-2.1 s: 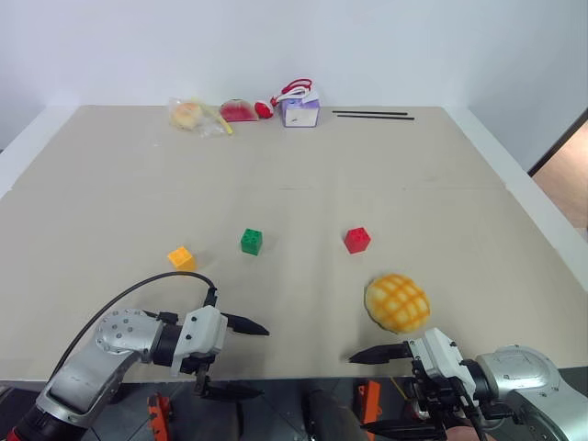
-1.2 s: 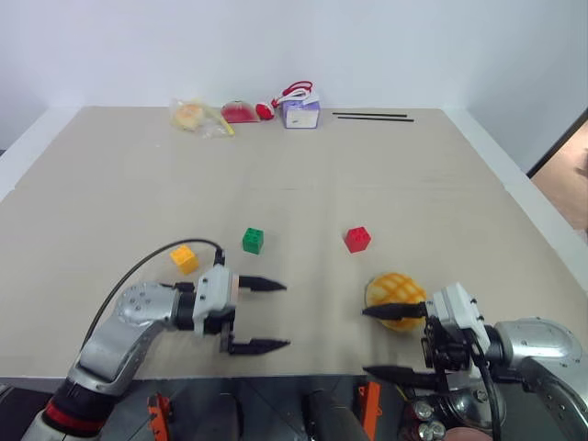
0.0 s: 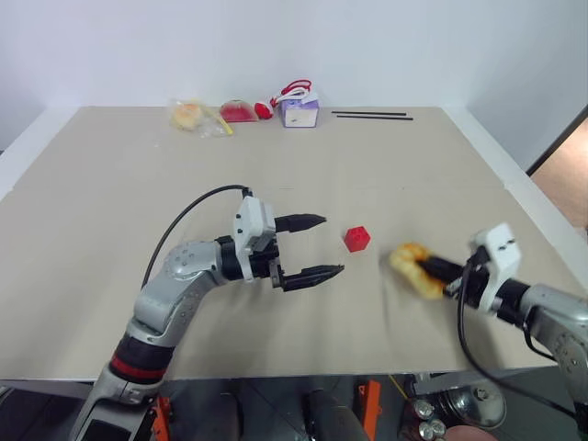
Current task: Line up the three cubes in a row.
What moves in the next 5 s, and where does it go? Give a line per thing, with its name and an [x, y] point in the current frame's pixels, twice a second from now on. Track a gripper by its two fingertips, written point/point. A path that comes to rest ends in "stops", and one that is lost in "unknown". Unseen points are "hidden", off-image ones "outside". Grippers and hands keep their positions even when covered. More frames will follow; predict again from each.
round bread bun with crosshatch pattern: [419, 270] [522, 264] [528, 272] stops
red cube: [357, 240] [357, 240] [357, 240] [357, 240] [357, 240] [358, 239] [359, 237] [350, 264] [339, 303] [339, 312] [341, 313]
left gripper: [327, 220]/[345, 266] [375, 204]/[396, 250] [365, 208]/[387, 252] [305, 214]/[328, 251] [303, 211]/[326, 247] [303, 210]/[326, 246] [303, 210]/[327, 245] [293, 235]/[310, 278] [285, 262]/[294, 311] [283, 265]/[292, 314] [279, 259]/[293, 305]
right gripper: [422, 255]/[414, 262] [520, 253]/[512, 258] [539, 251]/[514, 250] [428, 209]/[390, 213] [385, 218]/[351, 223] [365, 226]/[333, 231] [367, 229]/[344, 233] [348, 256]/[334, 269] [324, 296]/[326, 317] [319, 302]/[324, 330] [315, 284]/[324, 333]

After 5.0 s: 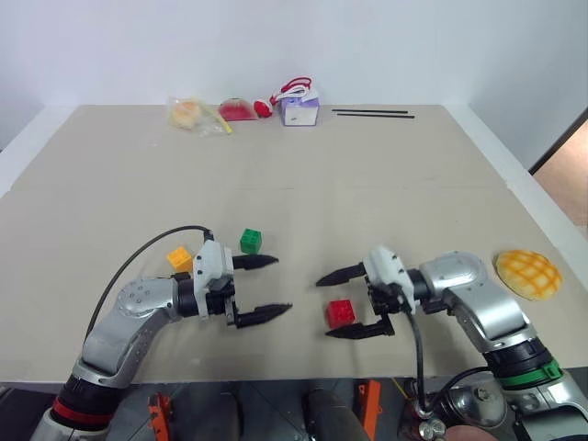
green cube: [252, 242] [252, 242] [252, 242] [256, 259] [261, 281] [275, 315] [285, 315] [290, 318] stops
left gripper: [279, 259]/[293, 305] [230, 217]/[267, 229] [238, 229]/[277, 238] [256, 246]/[282, 259] [277, 270]/[286, 287] [296, 305]/[300, 327] [306, 305]/[309, 327] [308, 294]/[314, 332] [284, 251]/[302, 289] [194, 203]/[236, 207] [156, 238]/[201, 232]
right gripper: [315, 284]/[324, 333] [310, 212]/[298, 251] [309, 207]/[296, 245] [313, 222]/[305, 264] [319, 240]/[316, 287] [323, 255]/[324, 306] [328, 266]/[330, 317] [331, 269]/[334, 321] [330, 261]/[332, 311] [319, 223]/[315, 270] [308, 220]/[306, 266]

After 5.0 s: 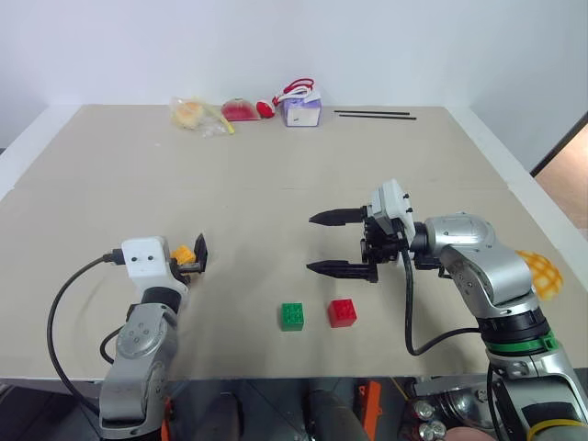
yellow cube: [182, 259] [182, 259] [182, 259] [181, 258] [182, 257] [180, 257] [179, 257] [174, 257] [169, 257] [163, 256] [198, 274]
left gripper: [156, 238]/[201, 232] [168, 249]/[209, 248] [172, 249]/[199, 248] [173, 248]/[197, 247] [172, 247]/[198, 246] [165, 248]/[196, 246] [157, 248]/[194, 245] [155, 250]/[189, 247] [154, 250]/[182, 247] [153, 251]/[175, 248] [195, 268]/[211, 275]
right gripper: [308, 220]/[306, 266] [308, 220]/[306, 266] [308, 221]/[307, 268] [308, 221]/[307, 268] [308, 221]/[307, 268] [308, 221]/[307, 268] [308, 221]/[307, 268] [308, 222]/[307, 269] [308, 222]/[307, 269] [308, 222]/[307, 269] [315, 235]/[315, 285]

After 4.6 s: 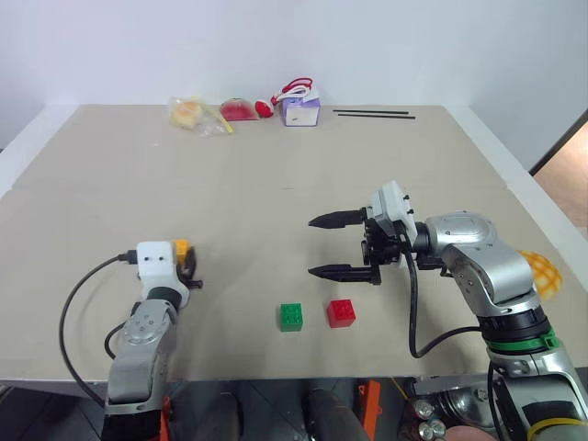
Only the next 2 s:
yellow cube: [178, 253] [203, 279] [227, 306] [235, 318] [234, 320]
left gripper: [169, 247]/[192, 246] [202, 273]/[216, 283] [235, 299]/[240, 319] [247, 309]/[247, 337] [247, 304]/[245, 347]
right gripper: [308, 223]/[308, 270] [317, 238]/[317, 288] [326, 253]/[327, 307] [330, 259]/[331, 314] [329, 258]/[331, 313]

